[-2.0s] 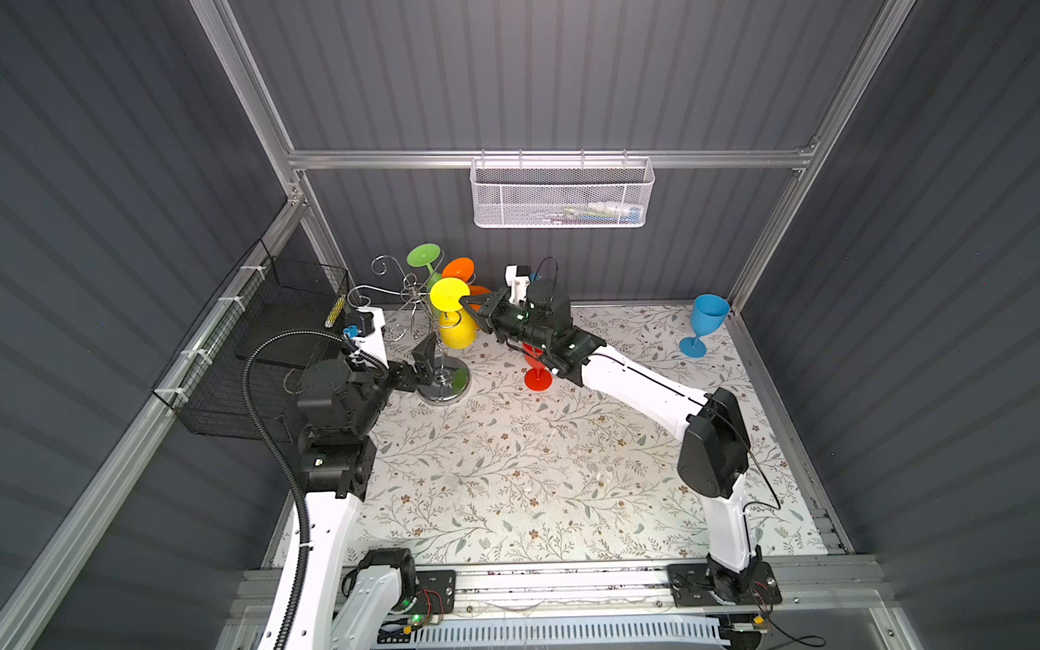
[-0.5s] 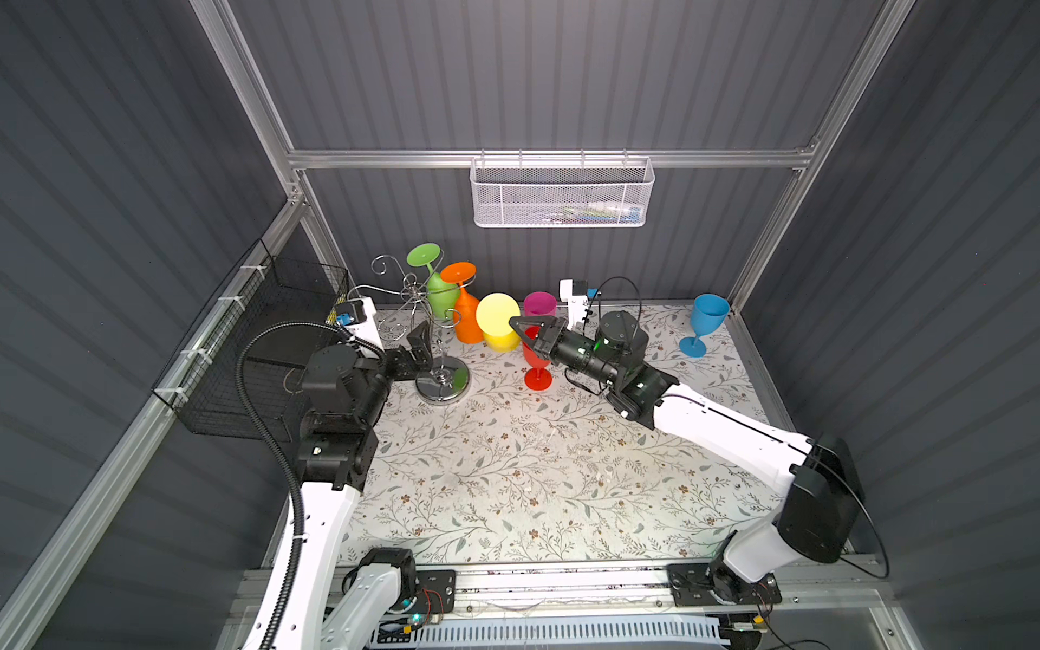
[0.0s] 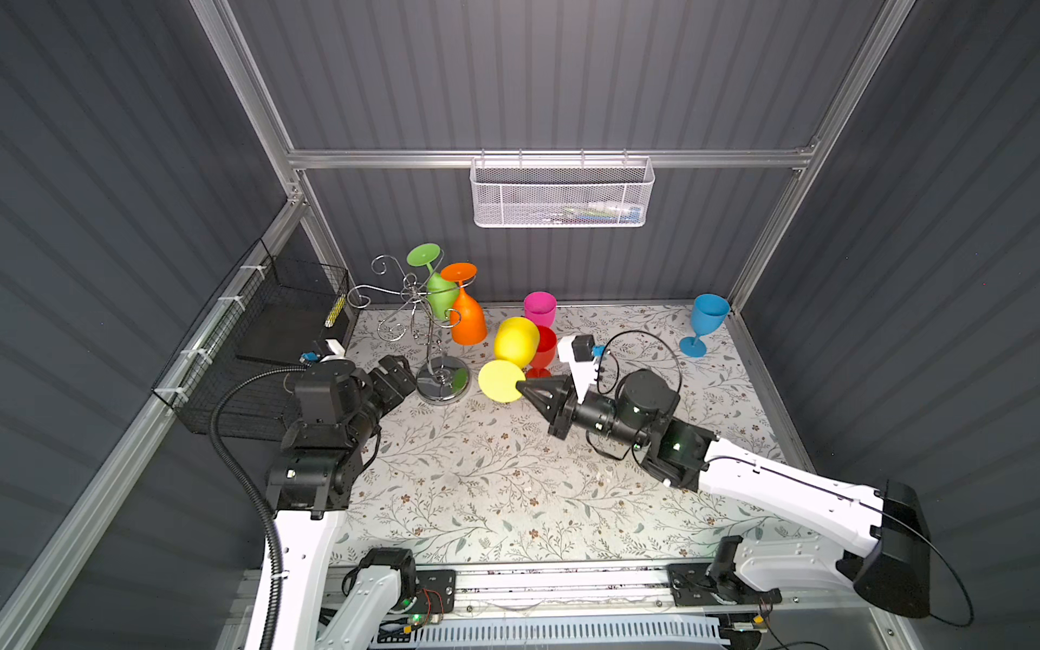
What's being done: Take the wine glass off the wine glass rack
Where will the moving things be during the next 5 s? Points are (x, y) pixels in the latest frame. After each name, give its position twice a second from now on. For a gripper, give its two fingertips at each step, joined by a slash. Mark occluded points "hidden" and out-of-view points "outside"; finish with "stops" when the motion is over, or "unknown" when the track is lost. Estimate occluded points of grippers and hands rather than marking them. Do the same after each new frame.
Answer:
yellow wine glass: (512, 353) (499, 392) (486, 407) (478, 409) (473, 411) (469, 412) (467, 413) (471, 417) (473, 419) (482, 418) (495, 415)
robot's left gripper: (370, 387)/(405, 359) (392, 454)/(414, 417) (420, 466)/(433, 431) (433, 459)/(441, 428) (441, 463)/(448, 435) (447, 460)/(452, 438) (448, 454)/(450, 445) (448, 453)/(448, 451) (448, 456)/(448, 455) (459, 458)/(459, 457) (472, 440)/(473, 439)
robot's right gripper: (517, 385)/(518, 384) (499, 448)/(499, 447) (483, 462)/(484, 461) (474, 463)/(475, 461) (466, 460)/(466, 458) (462, 464)/(463, 463) (461, 464)/(462, 462) (460, 467)/(461, 464) (460, 476)/(465, 462) (490, 438)/(500, 421) (510, 383)/(525, 368)

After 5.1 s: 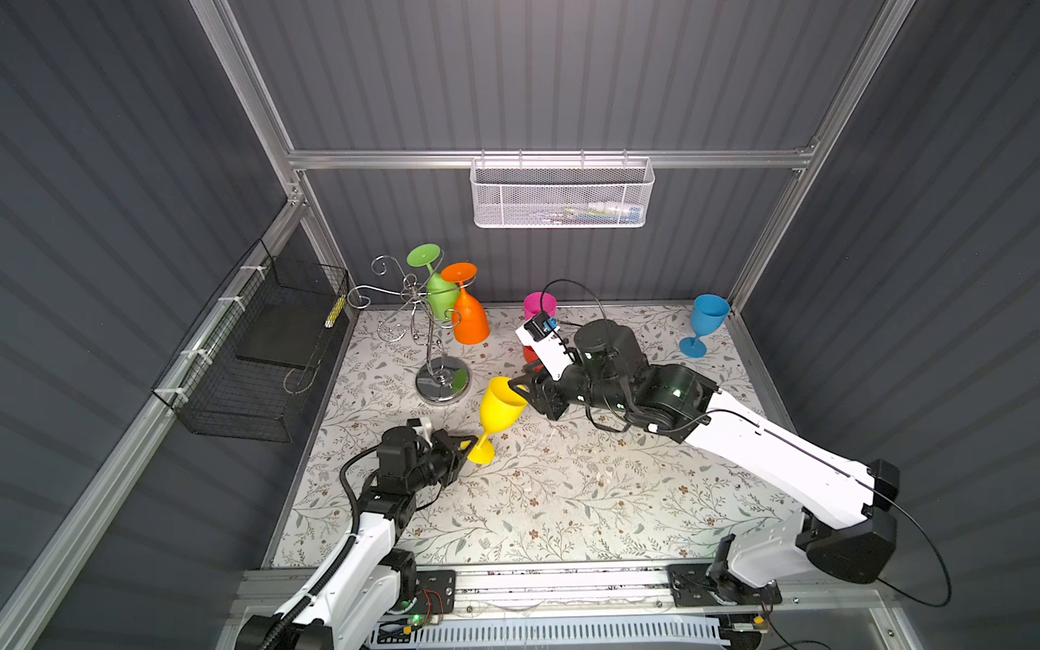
yellow wine glass: (497, 414) (497, 410) (496, 409) (504, 415) (537, 418) (601, 394) (656, 353) (666, 333) stops
robot's left gripper: (475, 435)/(475, 435) (480, 423)/(481, 422) (480, 422)/(481, 421) (475, 429)/(479, 416) (471, 441)/(479, 421) (461, 439)/(478, 421) (451, 441)/(474, 426) (450, 435)/(475, 420) (451, 432)/(475, 417) (447, 436)/(472, 421) (443, 450)/(469, 430)
robot's right gripper: (509, 385)/(523, 371) (499, 413)/(513, 400) (495, 417)/(502, 409) (494, 420)/(495, 418) (521, 429)/(522, 428) (604, 384)/(605, 384) (648, 335)/(649, 335) (654, 316)/(656, 316) (657, 318)/(660, 318) (650, 306)/(672, 307) (590, 291)/(617, 291)

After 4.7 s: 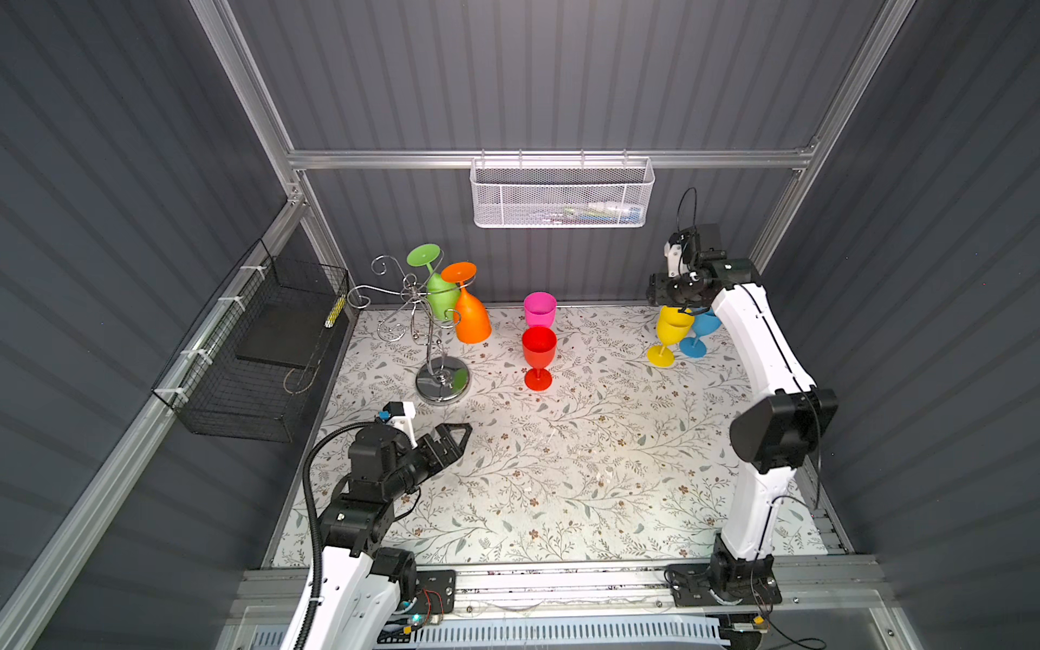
robot's left gripper: (444, 443)/(470, 426) (440, 449)/(466, 429) (417, 430)/(446, 403) (385, 399)/(419, 368) (378, 385)/(411, 354) (371, 379)/(403, 348) (370, 376)/(399, 344) (365, 371)/(393, 339) (350, 360)/(377, 328) (352, 353)/(377, 321) (353, 351)/(379, 320)
robot's right gripper: (644, 295)/(670, 296) (557, 292)/(581, 296) (493, 308)/(513, 313) (466, 319)/(481, 329) (457, 314)/(470, 324) (450, 312)/(458, 319) (452, 306)/(454, 308) (446, 311)/(447, 311) (459, 305)/(472, 311) (481, 288)/(497, 297) (466, 288)/(477, 297)

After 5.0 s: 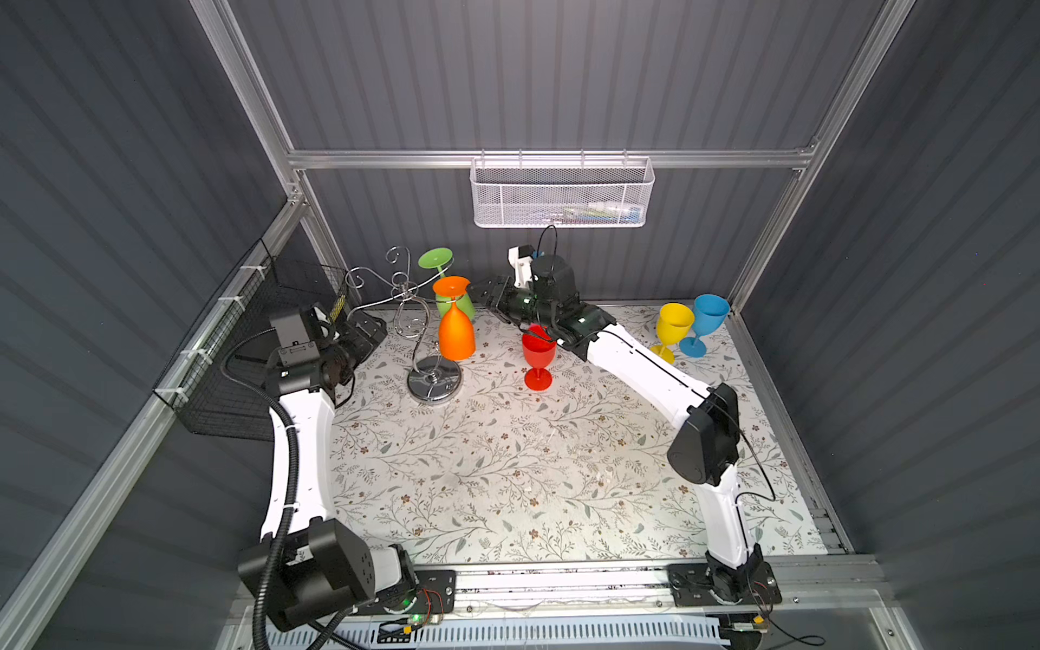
orange wine glass: (455, 322) (458, 323) (461, 322) (459, 317) (456, 311) (463, 308) (456, 310) (448, 312) (448, 311) (465, 308) (494, 298)
robot's left gripper: (353, 351)/(379, 320) (352, 357)/(378, 326) (352, 357)/(378, 326) (352, 357)/(378, 325) (352, 357)/(379, 326) (352, 358)/(379, 327) (354, 361)/(380, 330) (356, 362)/(382, 331) (361, 367)/(387, 337) (365, 371)/(391, 342) (370, 383)/(398, 356)
robot's right gripper: (466, 288)/(477, 297) (463, 281)/(470, 289) (461, 281)/(466, 286) (459, 282)/(461, 284) (465, 283)/(466, 284) (473, 282)/(474, 282) (469, 293)/(470, 294) (451, 286)/(452, 287) (453, 284)/(454, 284) (471, 279)/(472, 280) (506, 269)/(506, 269)

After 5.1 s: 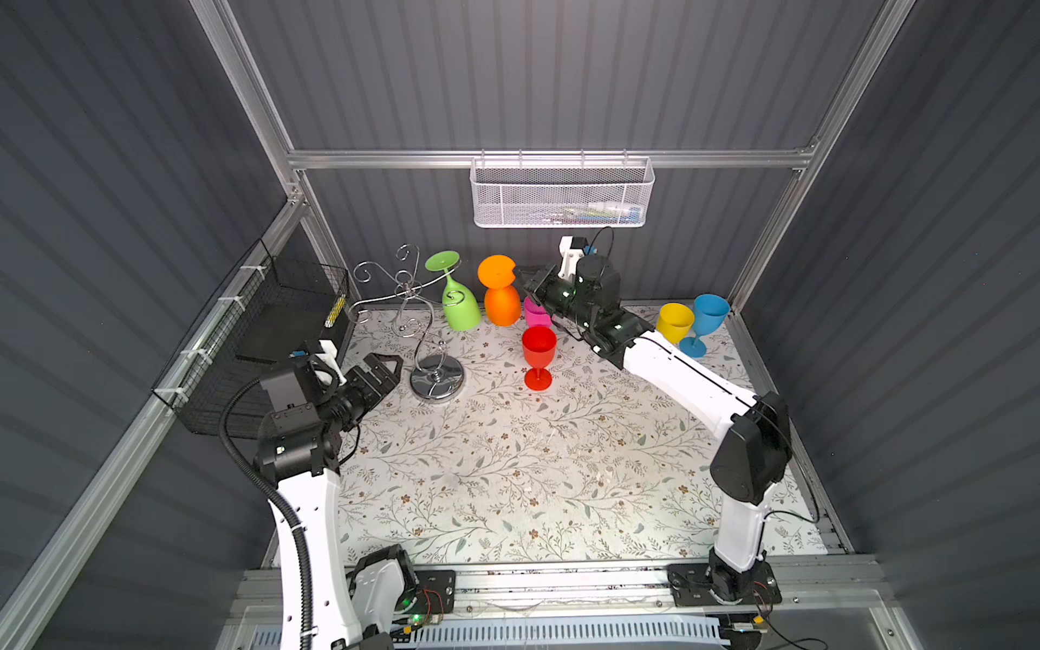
orange wine glass: (501, 296) (525, 304) (540, 333) (517, 371) (488, 387) (471, 387) (462, 389) (449, 396) (444, 394) stops
robot's left gripper: (371, 386)/(399, 358) (380, 403)/(407, 375) (395, 417)/(415, 387) (407, 422)/(419, 389) (415, 433)/(418, 400) (420, 439)/(421, 408) (422, 443)/(423, 417) (420, 441)/(421, 422) (419, 442)/(421, 426) stops
robot's right gripper: (513, 270)/(513, 271) (540, 282)/(540, 283) (554, 322)/(555, 322) (522, 373)/(522, 373) (480, 412)/(481, 411) (460, 423)/(461, 421) (445, 440)/(445, 438) (436, 447)/(436, 446) (429, 446)/(429, 445) (423, 452)/(423, 451) (436, 458)/(447, 436)

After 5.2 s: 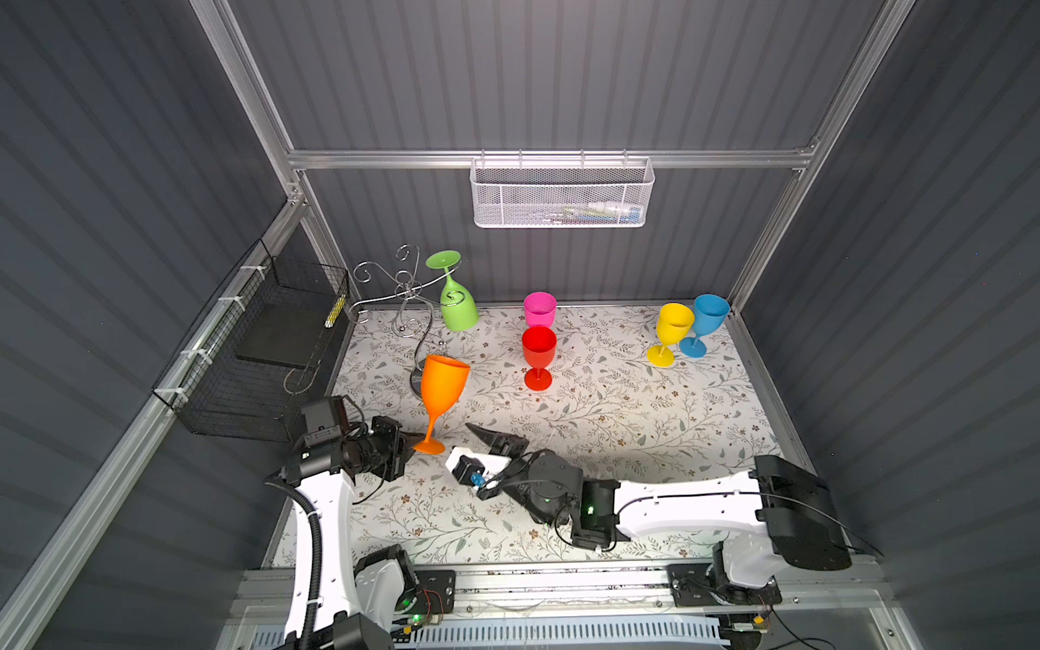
orange wine glass: (440, 396) (445, 398) (455, 396) (477, 398) (489, 400) (496, 399) (495, 399) (499, 396) (523, 372) (569, 349) (614, 334)
robot's left gripper: (422, 434)/(423, 433) (426, 429)/(426, 429) (430, 420)/(431, 420) (451, 419)/(452, 419) (466, 415)/(466, 415) (472, 415)/(472, 414) (471, 414)/(471, 413) (466, 417)/(473, 406) (458, 422)/(476, 401) (467, 417)/(491, 401) (476, 400)/(507, 395)
robot's right gripper: (454, 446)/(466, 423) (487, 401)/(502, 382) (493, 372)/(508, 359) (488, 387)/(502, 377) (488, 397)/(503, 388) (493, 398)/(504, 390) (495, 393)/(496, 392) (492, 395)/(493, 394) (515, 373)/(516, 373) (592, 322)/(593, 322) (619, 306)/(621, 306)

